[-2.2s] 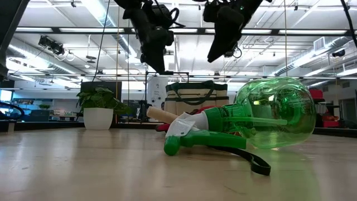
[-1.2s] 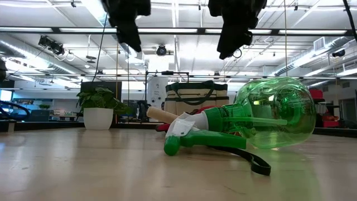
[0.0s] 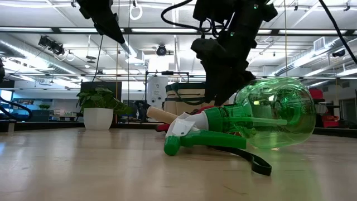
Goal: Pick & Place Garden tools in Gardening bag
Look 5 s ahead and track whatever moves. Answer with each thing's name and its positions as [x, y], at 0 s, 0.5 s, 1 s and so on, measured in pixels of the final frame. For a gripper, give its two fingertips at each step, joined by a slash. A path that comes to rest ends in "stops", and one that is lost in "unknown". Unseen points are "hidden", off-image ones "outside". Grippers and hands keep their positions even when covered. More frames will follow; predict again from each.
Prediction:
red and black gardening glove: [191, 118] [191, 118] [191, 118] [192, 118] [191, 113] [189, 106] [188, 99] [184, 71] [188, 47] [193, 41] [195, 50]
robot's right gripper: [206, 103]/[216, 106] [203, 102]/[213, 106] [199, 107]/[213, 112] [194, 124]/[211, 128] [196, 129]/[204, 132] [191, 113]/[193, 114] [191, 94]/[191, 95] [188, 63]/[189, 64] [193, 34]/[194, 34] [198, 37]/[198, 37] [202, 46]/[202, 46]

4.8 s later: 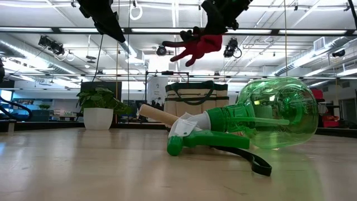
red and black gardening glove: [196, 45] [195, 57] [195, 67] [197, 75] [198, 81] [198, 83] [197, 85] [197, 84] [198, 80] [197, 82] [195, 87]
robot's right gripper: [201, 41]/[201, 41] [200, 55]/[201, 55] [199, 65]/[199, 65] [198, 72]/[199, 72] [202, 83]/[202, 82] [198, 84]/[198, 84] [196, 86]/[199, 84] [197, 85]/[200, 82] [196, 77]/[200, 74] [194, 78]/[198, 76] [194, 79]/[201, 74]

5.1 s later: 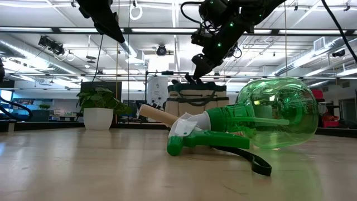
robot's right gripper: [194, 79]/[201, 74] [194, 76]/[201, 71] [200, 57]/[206, 59] [208, 42]/[210, 51] [214, 31]/[213, 45] [217, 32]/[216, 47] [224, 66]/[227, 76] [224, 93]/[234, 98] [222, 115]/[234, 117] [218, 116]/[230, 117] [217, 131]/[229, 130]

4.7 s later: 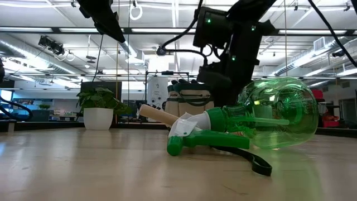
wooden-handled hand rake: [230, 131] [229, 130] [228, 129] [226, 128] [213, 98] [199, 70] [198, 67] [199, 70] [200, 71] [200, 73] [199, 76]
robot's right gripper: [219, 126]/[231, 126] [215, 135]/[227, 133] [219, 137]/[226, 137] [221, 133]/[223, 133] [203, 101]/[205, 102] [188, 68]/[190, 68] [188, 67]/[190, 67] [192, 70]/[193, 70] [194, 71]/[195, 71] [192, 71]/[193, 70] [191, 75]/[192, 75]

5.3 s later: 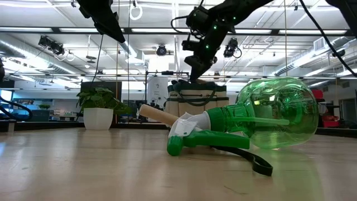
robot's left gripper: [124, 42]/[121, 35] [124, 42]/[121, 35] [124, 42]/[121, 35] [124, 42]/[121, 35] [124, 42]/[121, 35] [125, 41]/[123, 34] [143, 31]/[141, 19] [157, 68]/[156, 58] [167, 89]/[168, 80] [164, 109]/[166, 103] [158, 120]/[159, 114]
robot's right gripper: [191, 81]/[192, 81] [196, 93]/[197, 93] [195, 94]/[196, 93] [193, 94]/[196, 93] [193, 86]/[195, 85] [190, 63]/[193, 63] [190, 57]/[193, 58] stops

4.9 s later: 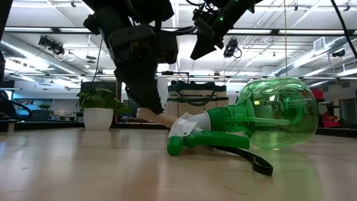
wooden-handled hand cultivator: [168, 121] [169, 120] [172, 120] [172, 120] [174, 104] [176, 84] [171, 52] [160, 30] [152, 14] [147, 10] [142, 6]
robot's left gripper: [159, 120]/[159, 114] [157, 123]/[157, 119] [157, 133]/[157, 130] [157, 132]/[157, 131] [157, 132]/[157, 131] [158, 105]/[158, 104] [149, 62]/[150, 61] [140, 34]/[142, 33] [136, 26]/[137, 25] [127, 20]/[128, 19] [122, 17]/[122, 14]
robot's right gripper: [191, 58]/[193, 59] [191, 58]/[193, 59] [191, 58]/[193, 59] [191, 58]/[193, 59] [191, 58]/[193, 59] [191, 58]/[194, 59] [191, 58]/[193, 59] [189, 56]/[191, 57] [187, 54]/[189, 55] [185, 52]/[187, 54] [183, 50]/[185, 52]

